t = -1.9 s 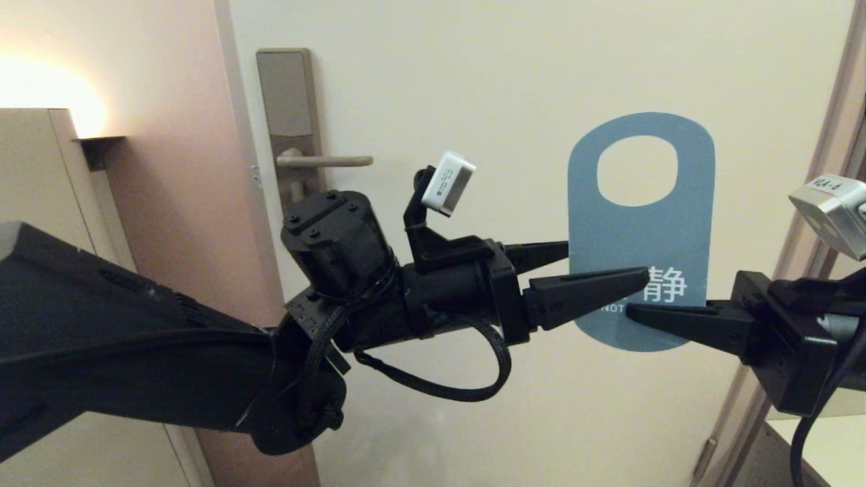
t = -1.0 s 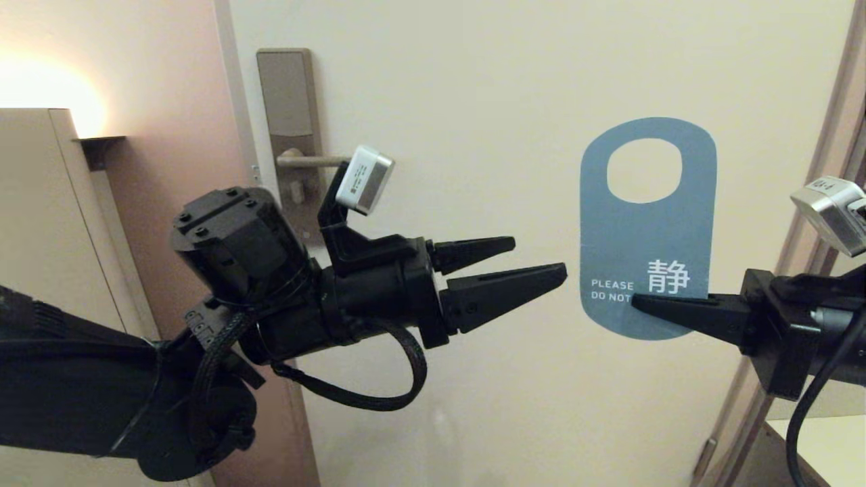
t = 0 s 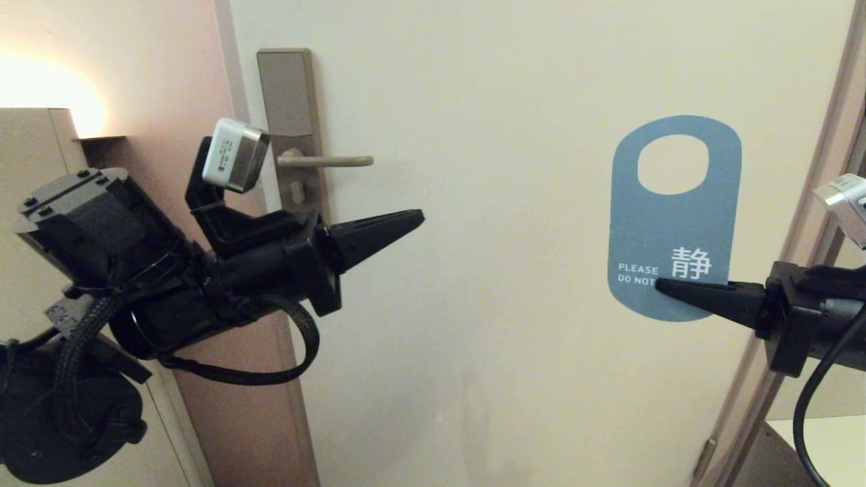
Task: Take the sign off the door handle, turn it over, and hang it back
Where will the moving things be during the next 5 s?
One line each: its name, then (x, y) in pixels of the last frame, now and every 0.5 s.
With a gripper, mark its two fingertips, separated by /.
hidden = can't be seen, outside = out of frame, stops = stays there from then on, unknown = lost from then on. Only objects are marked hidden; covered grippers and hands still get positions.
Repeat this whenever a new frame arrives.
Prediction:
blue and white door sign: (674, 219) (732, 219) (780, 255) (820, 280) (835, 295) (833, 324) (827, 377) (841, 422) (854, 442) (856, 448) (857, 451)
robot's left gripper: (418, 229)/(418, 230) (320, 245)/(321, 245) (209, 293)/(210, 293) (141, 383)/(143, 384) outside outside outside outside outside outside outside
robot's right gripper: (658, 280)/(659, 279) (711, 272)/(712, 271) (762, 307)/(763, 306) (796, 340)/(797, 339) (812, 358)/(813, 357) (808, 372)/(809, 371) (795, 434)/(796, 433) (821, 484)/(822, 483) outside outside outside

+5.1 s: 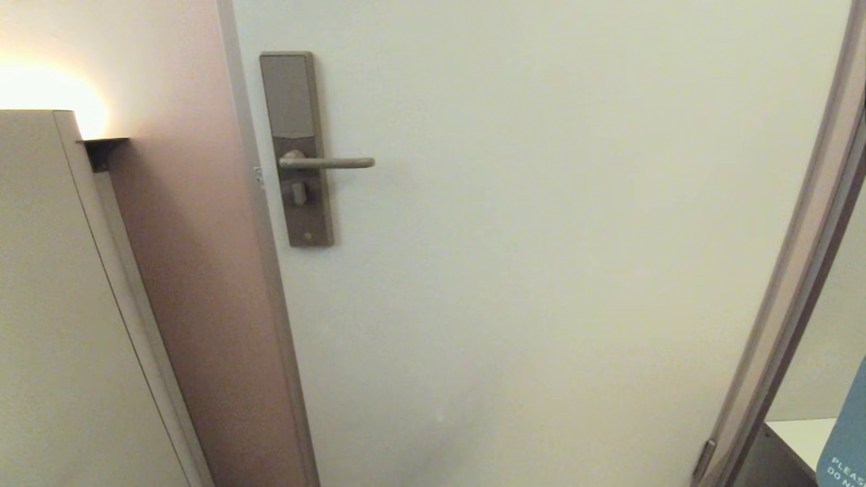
blue and white door sign: (857, 450) (859, 462) (861, 469) stops

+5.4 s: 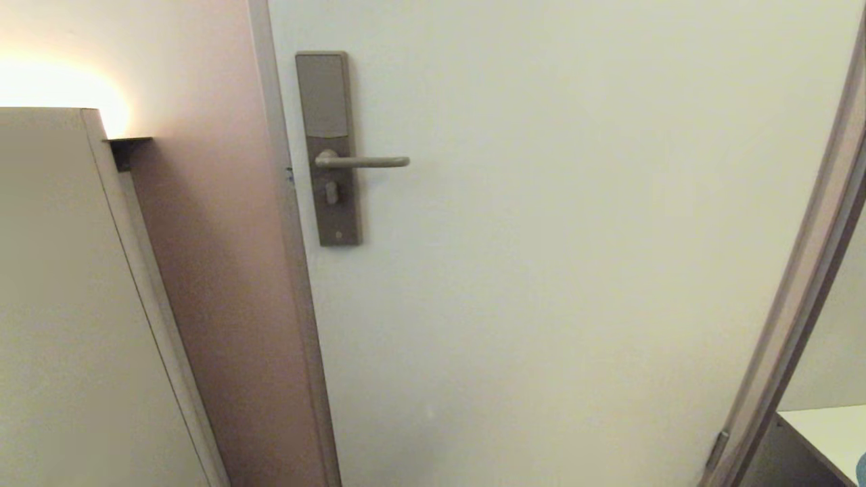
blue and white door sign: (861, 469) (861, 469) (861, 469) (861, 469) (861, 469) (861, 469) (860, 469) (859, 468) hidden (855, 216) (805, 209)
robot's right gripper: outside outside outside outside outside outside outside outside outside outside (774, 214)/(776, 214)

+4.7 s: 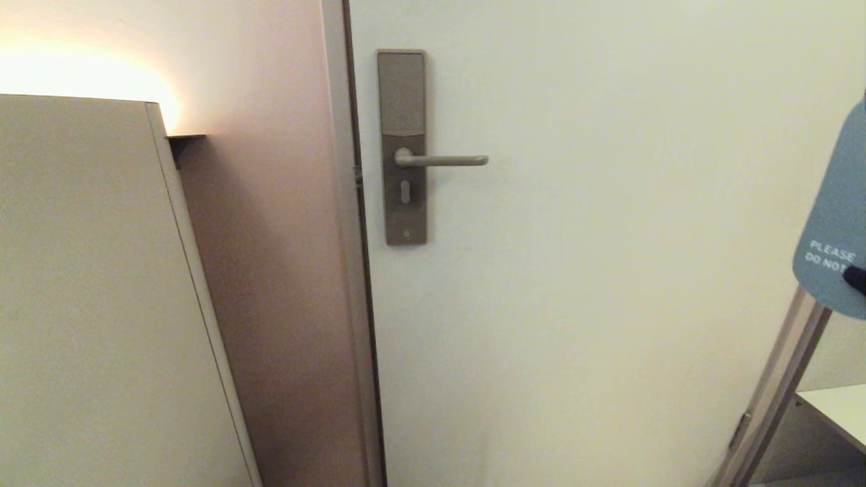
blue and white door sign: (855, 216) (761, 202) (667, 188) (578, 175) (555, 176) (532, 177) (518, 187) (507, 185) (494, 187) (470, 190) (448, 194)
robot's right gripper: (844, 271)/(845, 271) (718, 198)/(720, 198) (622, 212)/(624, 212) (578, 212)/(579, 211) (550, 206)/(551, 206) (539, 212)/(540, 211) (524, 222)/(526, 222) (513, 218)/(514, 218) (501, 220)/(502, 219) (480, 222)/(481, 222) (456, 228)/(457, 228)

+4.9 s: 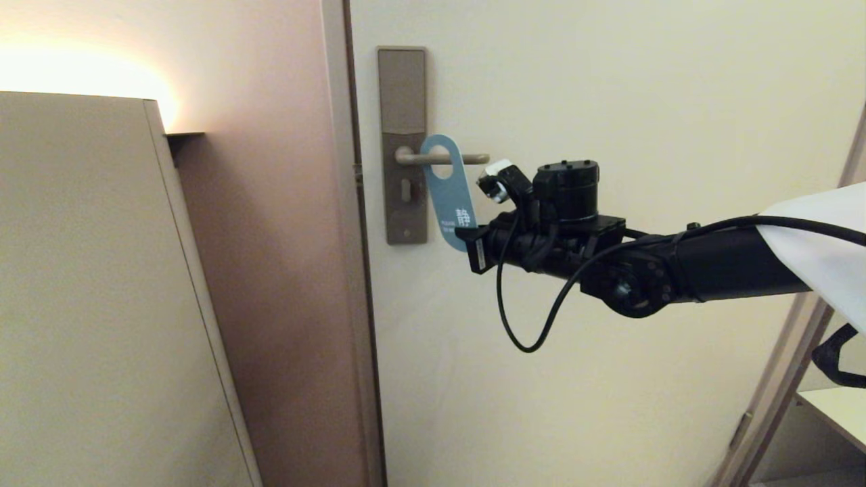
blue and white door sign: (449, 193) (441, 199) (441, 202) (442, 202) (442, 202) (442, 202) (442, 202) (441, 202) (442, 202) (429, 202) (407, 199)
robot's right gripper: (460, 227)/(461, 227) (448, 234)/(449, 233) (437, 243)/(463, 229) (431, 236)/(472, 215) (435, 234)/(482, 209) (444, 235)/(494, 210) (468, 222)/(477, 217) (464, 198)/(465, 197) (455, 187)/(457, 187) (434, 178)/(435, 178) (405, 188)/(406, 187)

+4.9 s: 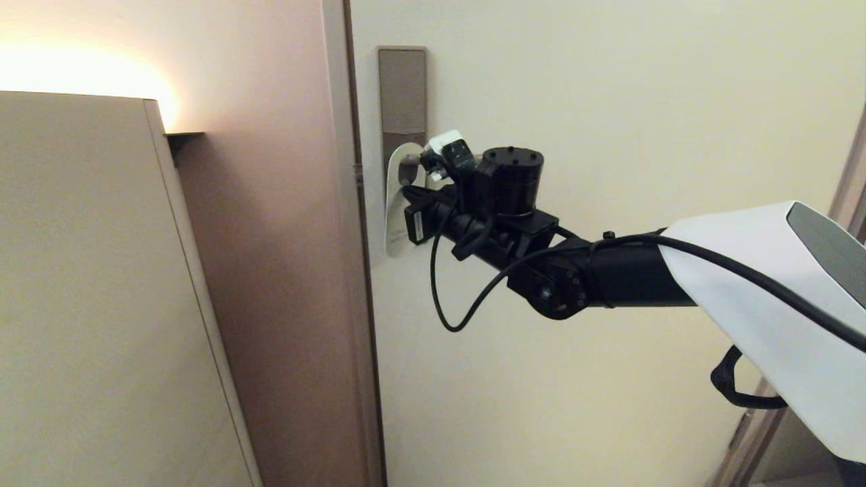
robot's right gripper: (407, 186)/(409, 186) (397, 192)/(398, 191) (399, 189)/(400, 189) (406, 192)/(407, 192) (435, 209)/(436, 208) (504, 231)/(505, 230) (661, 208)/(662, 207) (851, 265)/(853, 265) outside outside outside

